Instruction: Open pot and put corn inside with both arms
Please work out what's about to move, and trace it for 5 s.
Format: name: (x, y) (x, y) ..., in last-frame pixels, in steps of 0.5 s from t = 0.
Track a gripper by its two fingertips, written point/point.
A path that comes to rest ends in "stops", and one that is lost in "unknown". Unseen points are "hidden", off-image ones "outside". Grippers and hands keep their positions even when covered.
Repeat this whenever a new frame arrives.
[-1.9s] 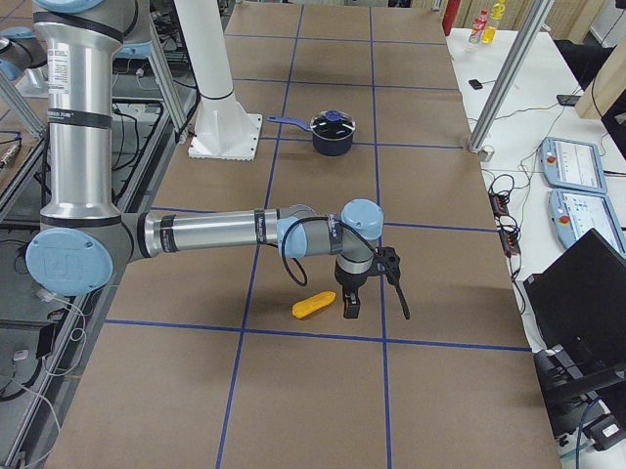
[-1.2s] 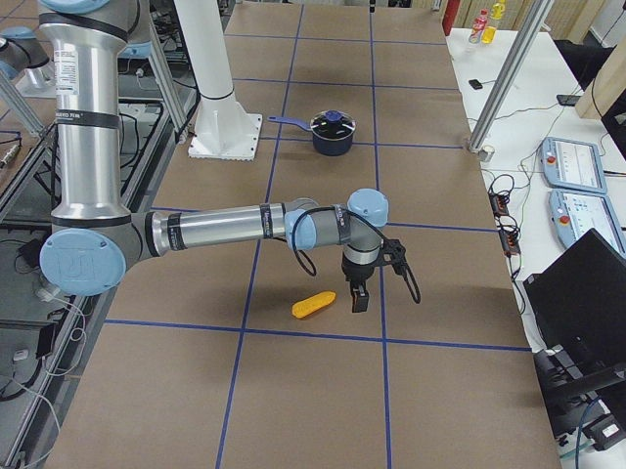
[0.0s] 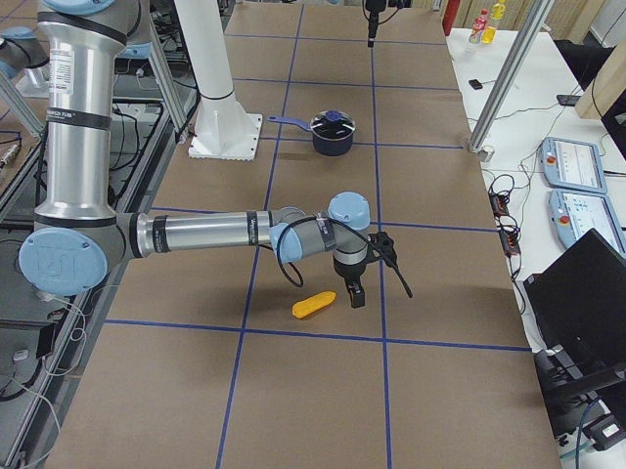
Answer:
yellow corn cob: (314, 305) (314, 305) (314, 305) (314, 305) (314, 305) (314, 305) (314, 305) (314, 305) (315, 302) (320, 293) (329, 278)
robot's left gripper: (369, 39)/(368, 48) (357, 61)/(354, 72) (348, 79)/(344, 91) (342, 87)/(337, 100) (339, 90)/(334, 104) (339, 91)/(334, 105) (339, 92)/(333, 105) (339, 92)/(333, 105) (339, 92)/(333, 105) (338, 92)/(333, 105) (339, 99)/(333, 112)
robot's right gripper: (345, 276)/(355, 304) (329, 268)/(340, 296) (313, 276)/(326, 303) (306, 282)/(319, 307) (305, 290)/(317, 312) (304, 294)/(316, 315) (301, 297)/(312, 318) (301, 301)/(310, 316) (301, 304)/(309, 316) (304, 297)/(312, 307) (317, 279)/(325, 289)

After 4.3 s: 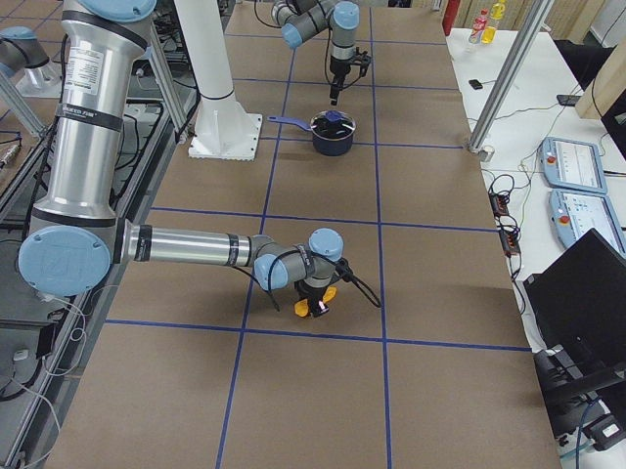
yellow corn cob: (315, 301) (325, 285) (334, 271) (334, 269) (335, 267) (335, 266) (335, 266) (340, 255) (346, 232) (351, 185) (346, 146)
glass lid with blue knob: (333, 123) (333, 123) (333, 123) (333, 123) (333, 123) (333, 123) (333, 123) (337, 121) (343, 115) (353, 101) (362, 82)
robot's left gripper: (339, 92)/(333, 105) (338, 93)/(333, 107) (339, 103)/(334, 116) (336, 106)/(330, 119) (334, 112)/(328, 124) (333, 115)/(328, 126) (333, 116)/(329, 125) (334, 115)/(330, 124) (341, 108)/(338, 116) (353, 93)/(350, 101) (362, 73)/(359, 81)
robot's right gripper: (302, 302)/(310, 313) (311, 288)/(319, 299) (321, 272)/(329, 282) (323, 268)/(331, 278) (323, 268)/(331, 278) (323, 268)/(331, 278) (323, 268)/(331, 278) (325, 265)/(333, 275) (333, 238)/(341, 248) (339, 185)/(346, 194) (334, 144)/(338, 154)

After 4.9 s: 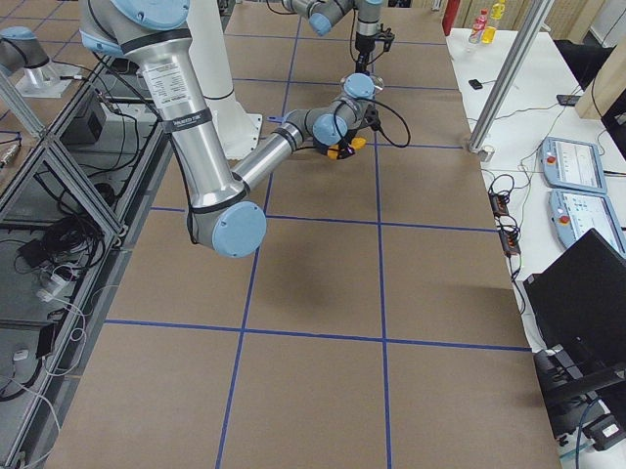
yellow corn cob: (346, 148) (341, 130) (336, 113) (332, 127) (331, 134) stops
glass lid with blue knob: (362, 83) (364, 71) (366, 58) (365, 59) (361, 62) (357, 65) (355, 68) (353, 69) stops
robot's left gripper: (361, 75)/(358, 83) (367, 59)/(363, 65) (368, 47)/(363, 53) (365, 49)/(360, 55) (362, 52)/(357, 58) (358, 53)/(353, 59) (355, 58)/(350, 63) (353, 60)/(348, 65) (352, 62)/(347, 67) (353, 59)/(346, 67) (360, 50)/(353, 58)
robot's right gripper: (334, 148)/(339, 157) (328, 117)/(332, 125) (324, 112)/(329, 120) (322, 108)/(330, 121) (327, 99)/(339, 116) (337, 98)/(348, 116) (338, 101)/(349, 118) (338, 103)/(349, 120) (338, 106)/(349, 124) (341, 107)/(352, 125) (358, 120)/(368, 138)

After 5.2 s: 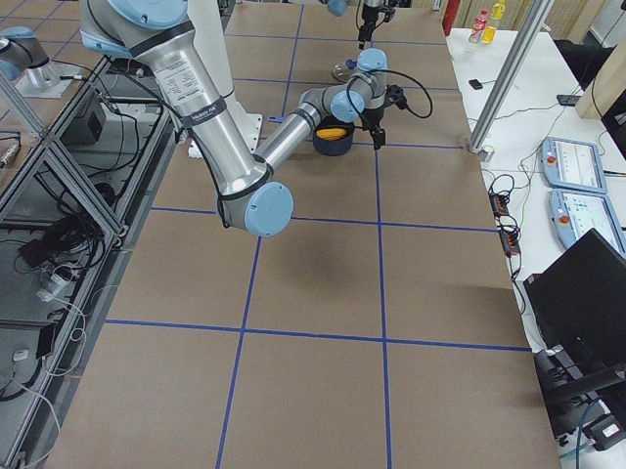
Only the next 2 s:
robot's left gripper: (366, 41)/(360, 48) (372, 20)/(366, 28) (370, 3)/(364, 11) outside/(357, 7) outside/(350, 8)
robot's right gripper: (366, 132)/(377, 149) (379, 159)/(392, 176) (386, 194)/(396, 214) (385, 229)/(391, 256) (365, 265)/(368, 296)

